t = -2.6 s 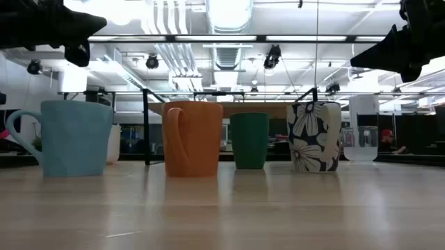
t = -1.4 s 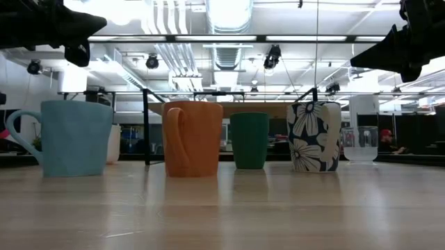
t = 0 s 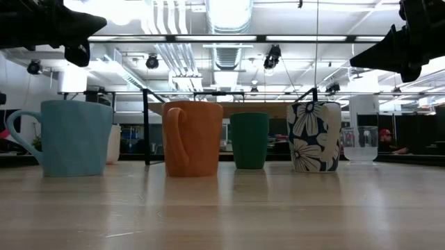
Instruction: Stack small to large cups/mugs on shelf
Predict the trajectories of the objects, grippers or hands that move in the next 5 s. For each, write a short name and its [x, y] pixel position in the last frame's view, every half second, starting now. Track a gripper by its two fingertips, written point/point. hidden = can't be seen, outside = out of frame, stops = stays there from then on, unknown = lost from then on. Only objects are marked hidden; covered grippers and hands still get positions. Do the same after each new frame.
robot's left gripper: [102, 23]/[102, 23] outside outside outside outside stops
robot's right gripper: [350, 63]/[350, 63] [344, 47]/[344, 47] [336, 53]/[336, 53] [325, 34]/[325, 34] [364, 34]/[364, 34] [360, 29]/[360, 29] [356, 41]/[357, 41] [382, 105]/[382, 105] [367, 107]/[367, 107] [360, 113]/[360, 113] [352, 114]/[352, 114]

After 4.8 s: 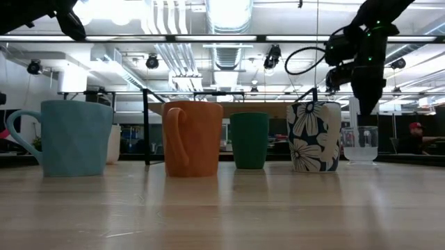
robot's right gripper: [363, 120]/[363, 120] [343, 105]/[343, 105] [350, 115]/[350, 115] [347, 114]/[348, 114] [355, 116]/[356, 117] [357, 124]/[357, 124] [354, 125]/[354, 125] [348, 125]/[350, 125] [358, 125]/[361, 125] stops

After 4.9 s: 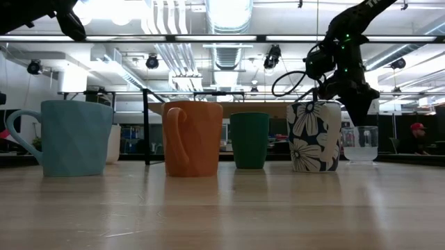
robot's right gripper: [358, 127]/[360, 127] [357, 127]/[359, 128] [358, 129]/[360, 129] [361, 133]/[363, 133] [360, 135]/[362, 136] [360, 135]/[360, 136] [360, 135]/[361, 135] [364, 134]/[365, 134] [352, 123]/[352, 123] [353, 119]/[354, 119] [353, 119]/[356, 120]

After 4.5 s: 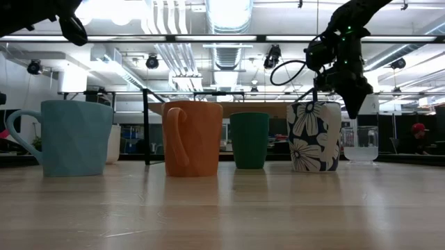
clear glass cup: [360, 144] [360, 144] [360, 144] [360, 144] [360, 144] [360, 144] [361, 144] [360, 140] [354, 115] [349, 91] [343, 85]
robot's right gripper: [353, 119]/[354, 119] [353, 119]/[356, 120] [360, 124]/[362, 125] [356, 125]/[358, 126] [360, 132]/[362, 133] [357, 133]/[359, 134] [364, 140]/[366, 140] [364, 140]/[364, 140] [362, 127]/[362, 127] [351, 85]/[351, 85] [347, 81]/[347, 81]

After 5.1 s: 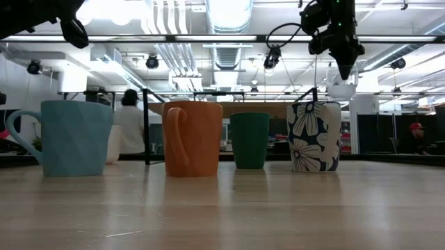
clear glass cup: [341, 83] [317, 73] [296, 71] [286, 79] [286, 84] [286, 89] stops
robot's right gripper: [344, 80]/[344, 80] [323, 71]/[323, 71] [295, 68]/[295, 68] [289, 83]/[289, 83] [289, 88]/[289, 88] [289, 89]/[289, 89] [289, 89]/[289, 89] [289, 89]/[289, 89] [287, 89]/[288, 89] [283, 77]/[284, 78] [298, 23]/[300, 24]

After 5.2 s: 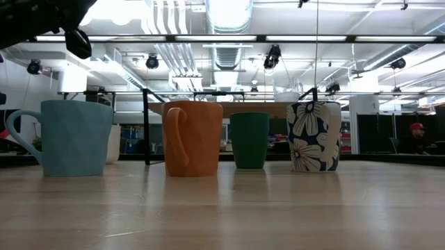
robot's left gripper: outside outside outside outside outside [87, 51]/[87, 51] [86, 91]/[86, 91] [110, 62]/[110, 62] [129, 87]/[129, 87] [129, 109]/[129, 109] [110, 103]/[110, 103]
robot's right gripper: outside/[303, 1] outside/[313, 2] [293, 30]/[294, 31] outside outside outside outside outside outside outside outside

